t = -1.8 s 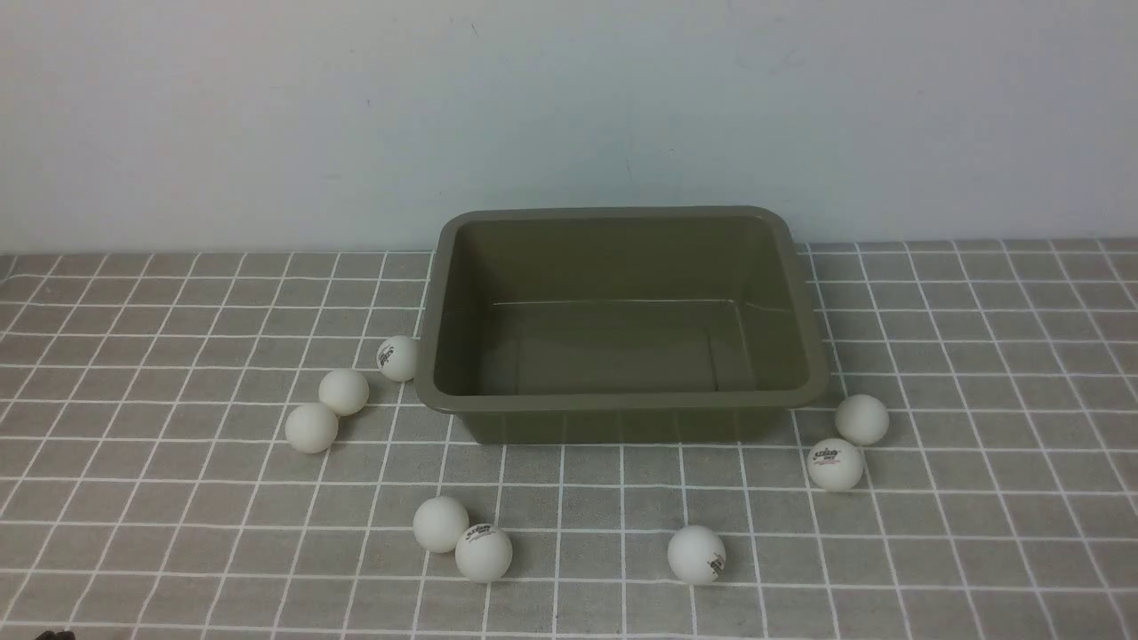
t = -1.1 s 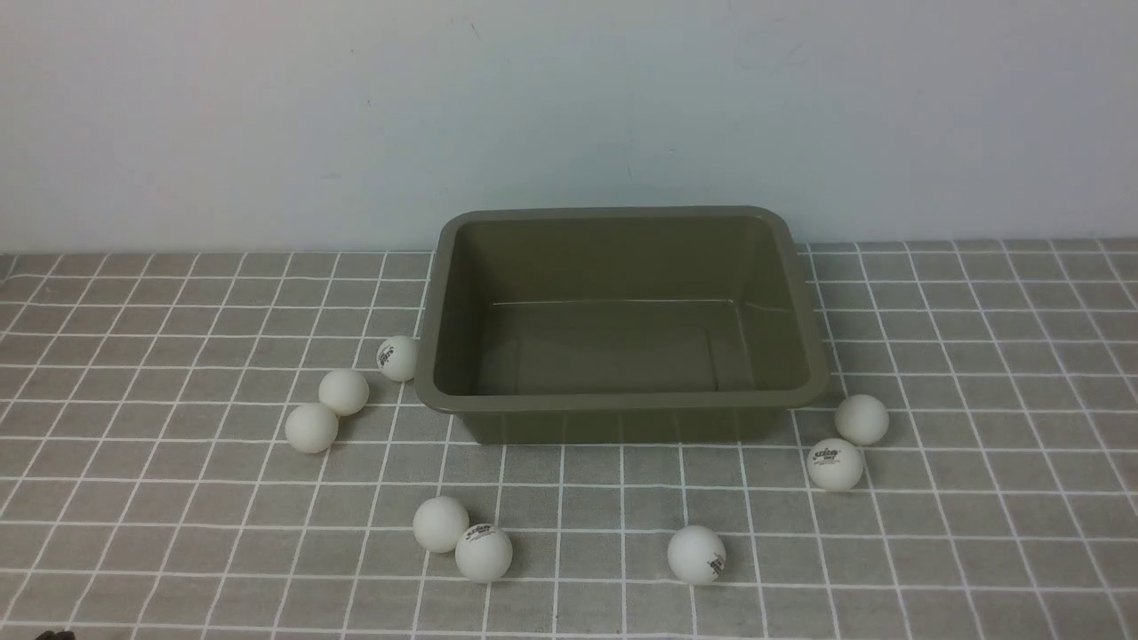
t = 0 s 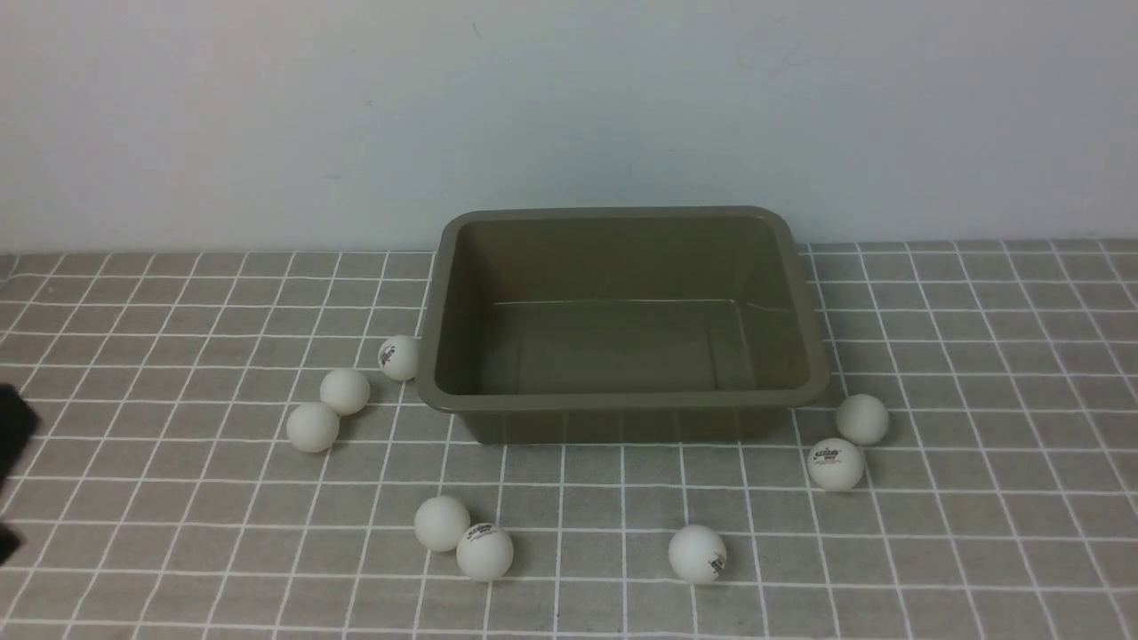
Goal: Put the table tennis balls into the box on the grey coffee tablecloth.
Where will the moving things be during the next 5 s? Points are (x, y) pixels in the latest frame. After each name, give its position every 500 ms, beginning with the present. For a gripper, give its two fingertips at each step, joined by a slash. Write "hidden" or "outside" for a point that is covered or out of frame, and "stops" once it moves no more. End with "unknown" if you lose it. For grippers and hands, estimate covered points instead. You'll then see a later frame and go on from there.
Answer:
white table tennis ball: (862, 420) (862, 420) (862, 420) (871, 422) (909, 400) (823, 347) (700, 375) (653, 405) (624, 402) (598, 400) (581, 400)
white table tennis ball: (484, 553) (484, 553) (484, 553) (484, 553) (484, 553) (484, 553) (484, 553) (508, 555) (549, 558) (594, 561) (641, 562)
robot's left gripper: outside (201, 555)/(201, 555) (174, 562)/(174, 562) (170, 564)/(170, 564) (170, 565)/(170, 565) (170, 554)/(170, 554) (193, 548)/(193, 548) (389, 518)/(398, 521) (413, 504)/(471, 528) (423, 524)/(463, 538) (415, 322)/(462, 339)
robot's right gripper: outside (1034, 354)/(1035, 354) (902, 369)/(922, 369) (847, 403)/(910, 407) (865, 419)/(911, 421) (788, 284)/(836, 286) (787, 289)/(850, 273) (1010, 383)/(1011, 383) (942, 373)/(950, 373) (924, 393)/(948, 395) (817, 448)/(880, 445)

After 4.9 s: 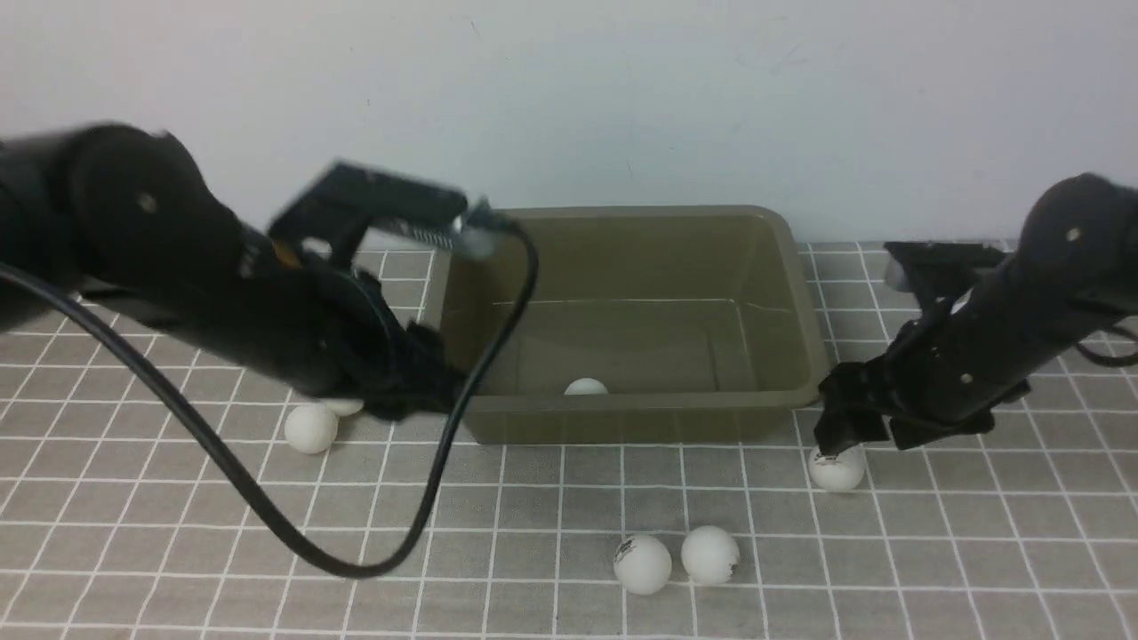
white table tennis ball: (585, 400) (565, 400) (555, 400) hidden hidden hidden (551, 400) (551, 400) (558, 404) stops
white table tennis ball: (834, 466) (850, 468) (832, 263) hidden hidden hidden (597, 398) (597, 398) (622, 397) (660, 396) (682, 396)
white table tennis ball: (709, 555) (725, 562) (725, 572) (724, 573) (723, 574) (722, 574) (720, 570) (722, 570) hidden (708, 263) (716, 300)
white table tennis ball: (642, 564) (635, 555) (640, 549) (636, 546) (632, 542) (628, 539) (524, 356) (516, 331) (502, 307) stops
white table tennis ball: hidden (503, 309) (507, 396) hidden hidden hidden (491, 411) stops
robot's left gripper: (404, 386)/(449, 404) (494, 305)/(535, 315) (473, 311)/(541, 324) (485, 465)/(488, 466) (612, 507)/(670, 541) (615, 538)/(667, 567) (540, 390)/(583, 409) (509, 332)/(548, 342) (463, 243)/(515, 257) (255, 376)/(255, 376) (274, 395)/(326, 407)
robot's right gripper: (829, 439)/(893, 438) (817, 468)/(860, 467) (798, 259)/(843, 262) (725, 275)/(795, 278) (921, 331)/(960, 325) (943, 343)/(982, 338) (814, 517)/(860, 502) (683, 572)/(746, 540) (701, 564)/(744, 542) (677, 228)/(723, 215) (720, 262)/(802, 237)

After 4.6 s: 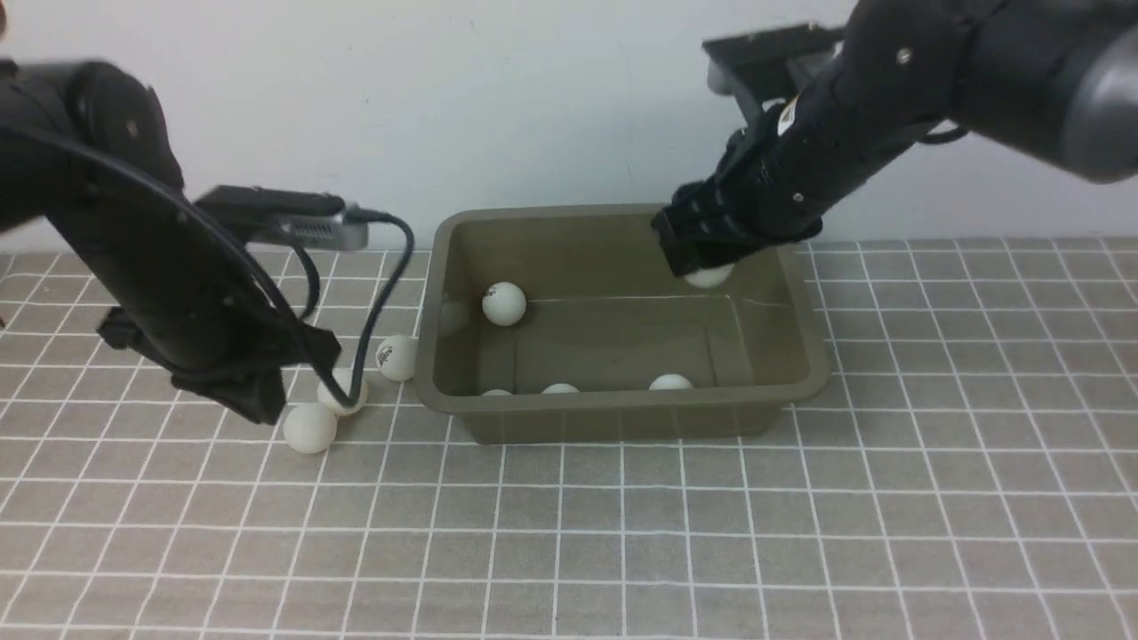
white table tennis ball: (560, 405) (560, 402) (563, 400) (564, 400) (565, 400) (566, 400) (569, 400) (573, 400) stops
white table tennis ball: (670, 396) (686, 396) (665, 396) (646, 396) (677, 398) (715, 400) (743, 402) stops
white table tennis ball: (708, 263) (719, 313) (719, 297) stops
white table tennis ball: (496, 411) (496, 411) (496, 411) (496, 411) (503, 411) (511, 411) (519, 411) stops
white table tennis ball: (311, 428) (311, 428) (288, 401) hidden hidden hidden (491, 382) (492, 379) (495, 374) (498, 368) (500, 363)
white table tennis ball: (343, 391) hidden (343, 386) (346, 384) (347, 383) (347, 381) (345, 382) (363, 383) (451, 374) (540, 364) (609, 361)
robot's left gripper: (272, 410)/(273, 410) (277, 413)/(344, 429) (283, 429)/(324, 439) (458, 264)/(501, 277) (403, 268)/(448, 277) (295, 332)/(299, 333) (317, 374)/(372, 390) (310, 377)/(348, 388) (503, 282)/(552, 299) (319, 261)/(325, 262) (359, 336)/(393, 339)
robot's right gripper: (681, 255)/(730, 243) (757, 218)/(829, 196) (920, 29)/(960, 18) (1012, 222)/(1053, 210) outside outside outside outside outside outside outside

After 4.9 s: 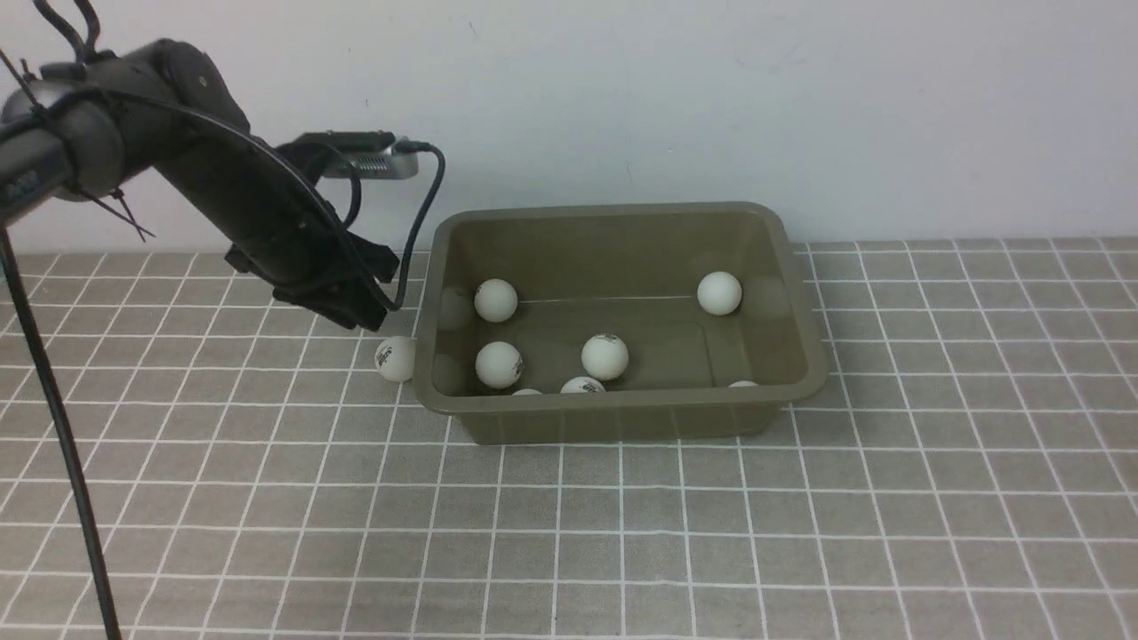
white table tennis ball: (605, 357) (623, 372) (642, 386) (642, 377) (639, 374) (633, 378) (626, 381) stops
white table tennis ball: (398, 359) (360, 317) (322, 276) (531, 260) (606, 338) (616, 320) (632, 324) (653, 344) (667, 358) stops
robot's left gripper: (361, 317)/(377, 319) (370, 346)/(420, 353) (317, 283)/(356, 289) (551, 233)/(594, 246) (444, 111)/(450, 113) (269, 179)/(269, 179) outside (18, 616)/(18, 616) outside stops

